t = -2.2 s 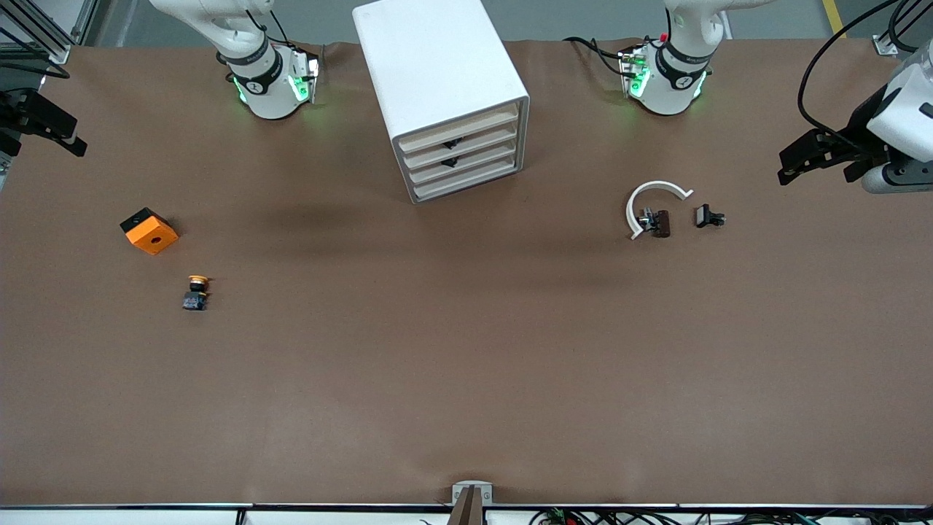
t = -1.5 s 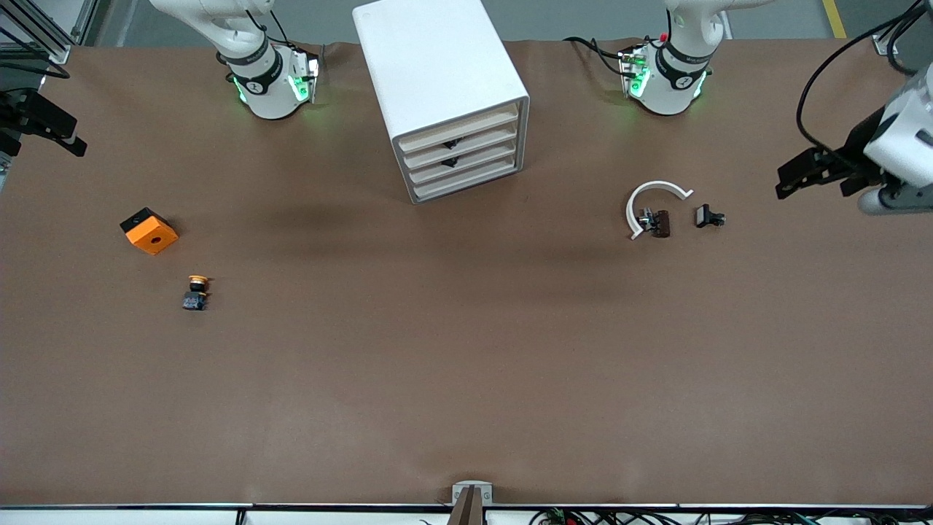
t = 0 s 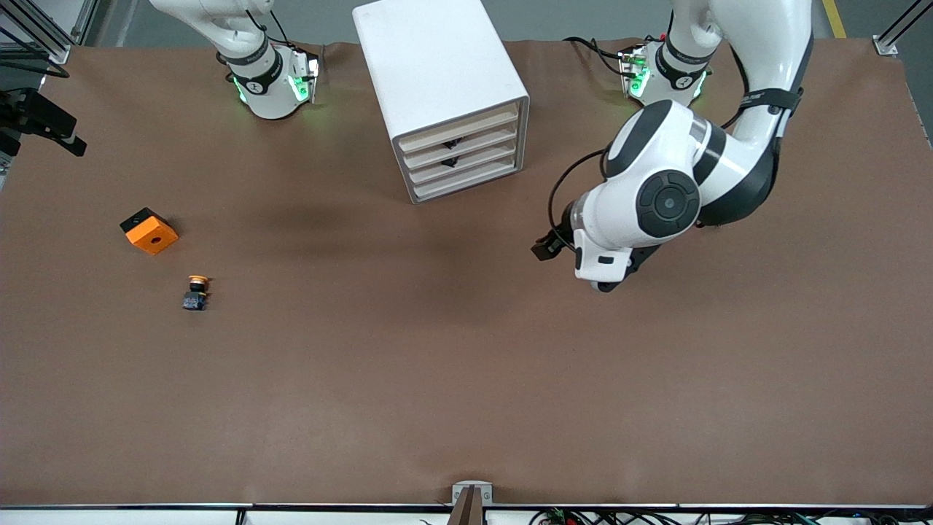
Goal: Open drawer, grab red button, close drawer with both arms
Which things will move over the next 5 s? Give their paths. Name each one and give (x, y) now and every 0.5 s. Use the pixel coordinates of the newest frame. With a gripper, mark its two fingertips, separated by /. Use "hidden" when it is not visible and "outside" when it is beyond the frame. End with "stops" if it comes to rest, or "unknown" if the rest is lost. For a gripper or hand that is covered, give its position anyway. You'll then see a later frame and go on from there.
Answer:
robot's left gripper: (541, 244)/(576, 213) (503, 242)/(529, 206) (493, 250)/(514, 210) (502, 245)/(520, 202) (518, 248)/(522, 202) (519, 242)/(523, 197) (522, 231)/(527, 185) (519, 223)/(524, 179) (499, 211)/(501, 172) (486, 199)/(486, 163) (473, 184)/(474, 153)

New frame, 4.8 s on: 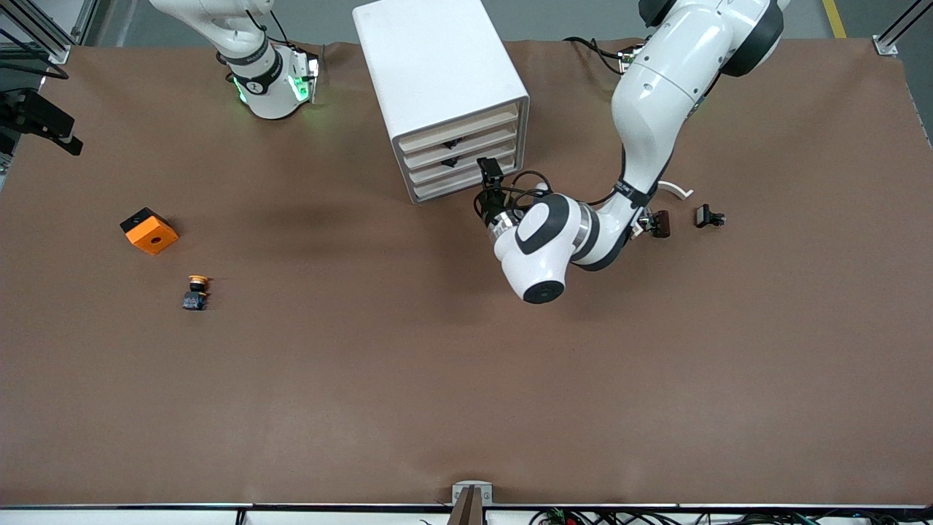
white drawer: (449, 111) (449, 111) (449, 111) (452, 121) (454, 133) (457, 144) (460, 153) (464, 162) stops
red push button: hidden hidden hidden hidden hidden (467, 164) (471, 174) (474, 184) stops
robot's left gripper: (480, 193)/(480, 160) (467, 169)/(468, 148) (471, 159)/(472, 142) (471, 150)/(472, 144) (476, 159)/(476, 154) (483, 190)/(483, 185) (487, 201)/(486, 196) (490, 217)/(489, 201) (498, 253)/(501, 213) (545, 283)/(553, 235) (614, 301)/(629, 252)
robot's right gripper: (15, 148)/(78, 150) (14, 148)/(78, 150) (7, 153)/(73, 153) (3, 156)/(69, 157) (10, 165)/(75, 165) (82, 231)/(139, 228) (96, 228)/(153, 227) (203, 200)/(248, 219) (306, 174)/(346, 200) (405, 166)/(439, 193) (437, 168)/(468, 195)

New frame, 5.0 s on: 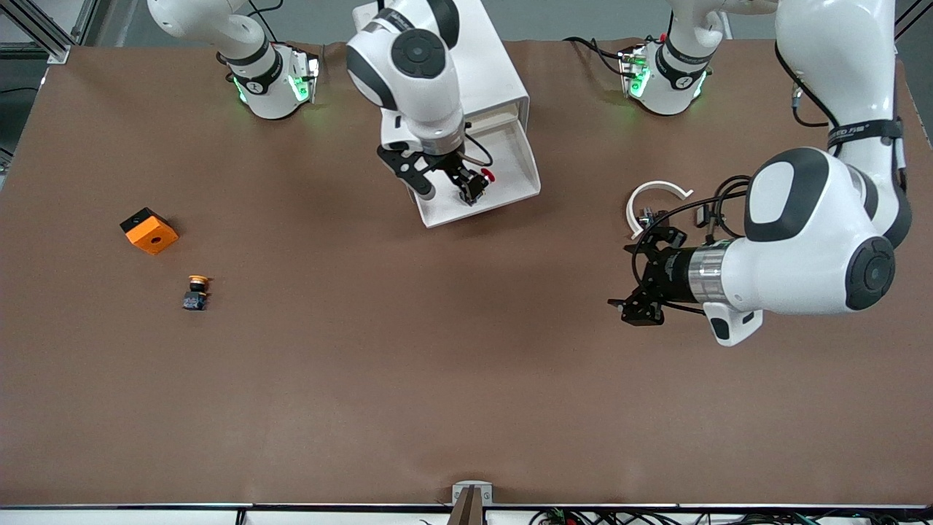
white drawer: (465, 165) (465, 165) (465, 165) (465, 165) (465, 165) (465, 165) (465, 165) (465, 165) (465, 165) (458, 145) (451, 120)
red push button: (477, 187) (477, 187) (477, 187) (479, 187) (480, 187) (463, 195) (397, 217) (308, 245) (220, 274) (227, 296) (223, 294)
robot's left gripper: (612, 301)/(626, 252) (644, 304)/(667, 260) (658, 302)/(687, 261) (668, 294)/(701, 257) (665, 293)/(698, 256) (625, 285)/(663, 253) (547, 292)/(588, 273) (499, 264)/(538, 253) (482, 234)/(521, 227) (463, 204)/(501, 198) (446, 175)/(484, 169)
robot's right gripper: (436, 169)/(466, 196) (448, 173)/(478, 199) (450, 177)/(480, 202) (456, 184)/(478, 202) (462, 190)/(475, 201) (456, 201)/(469, 213) (356, 213)/(375, 224) (246, 231)/(268, 238) (209, 291)/(231, 292) (222, 315)/(241, 315) (208, 309)/(226, 308)

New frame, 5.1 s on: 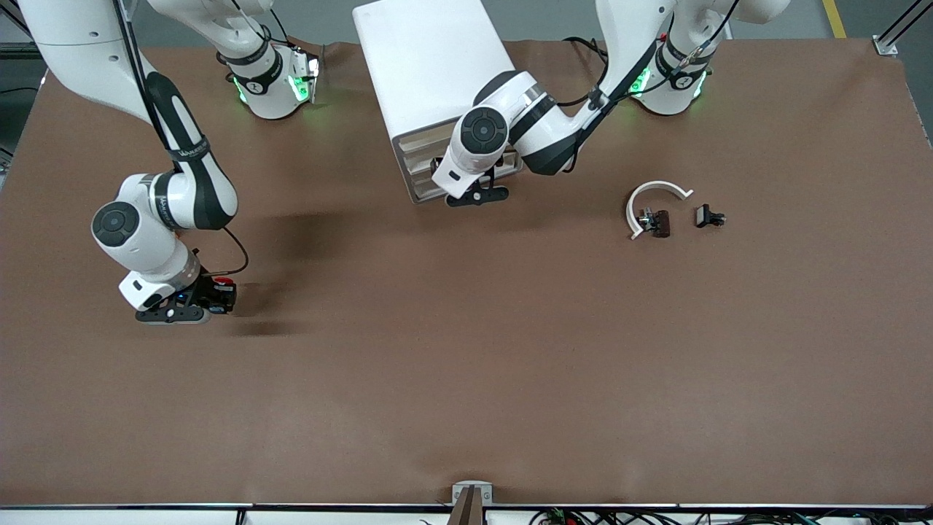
robot's left gripper: (444, 171)/(482, 166) (440, 171)/(478, 164) (470, 222)/(509, 209) (529, 274)/(569, 258) (612, 312)/(655, 294) (690, 310)/(739, 299) (774, 248)/(832, 239) (769, 191)/(829, 182) (782, 166)/(840, 157) (775, 163)/(833, 155) (766, 157)/(825, 150)
robot's right gripper: (210, 307)/(227, 307) (215, 302)/(231, 302) (221, 304)/(238, 304) (211, 304)/(243, 305) (195, 310)/(233, 311) (153, 296)/(197, 298) (72, 265)/(125, 266) (21, 247)/(79, 248) (4, 225)/(62, 223) (28, 199)/(86, 195) (25, 173)/(88, 168)

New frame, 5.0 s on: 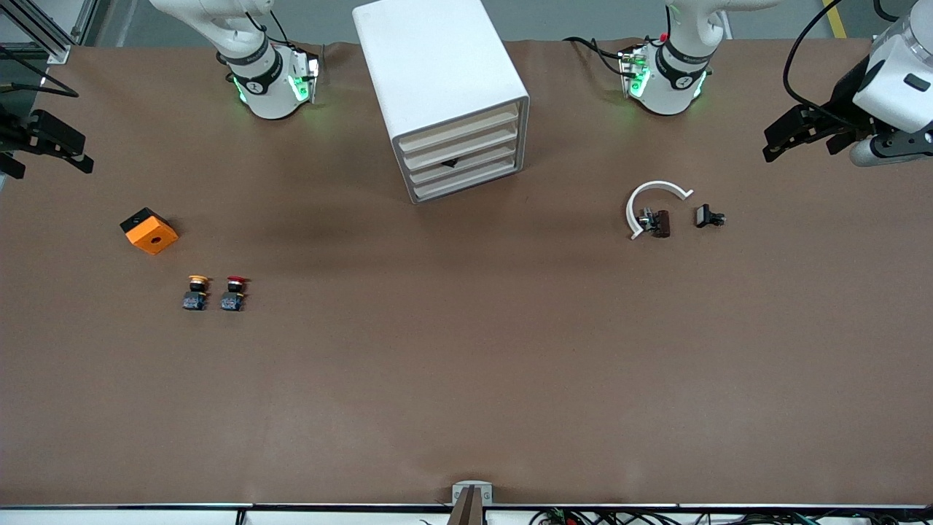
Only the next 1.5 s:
robot's left gripper: (767, 157)/(825, 150) (765, 157)/(825, 150) (772, 164)/(833, 157) (779, 171)/(842, 165)

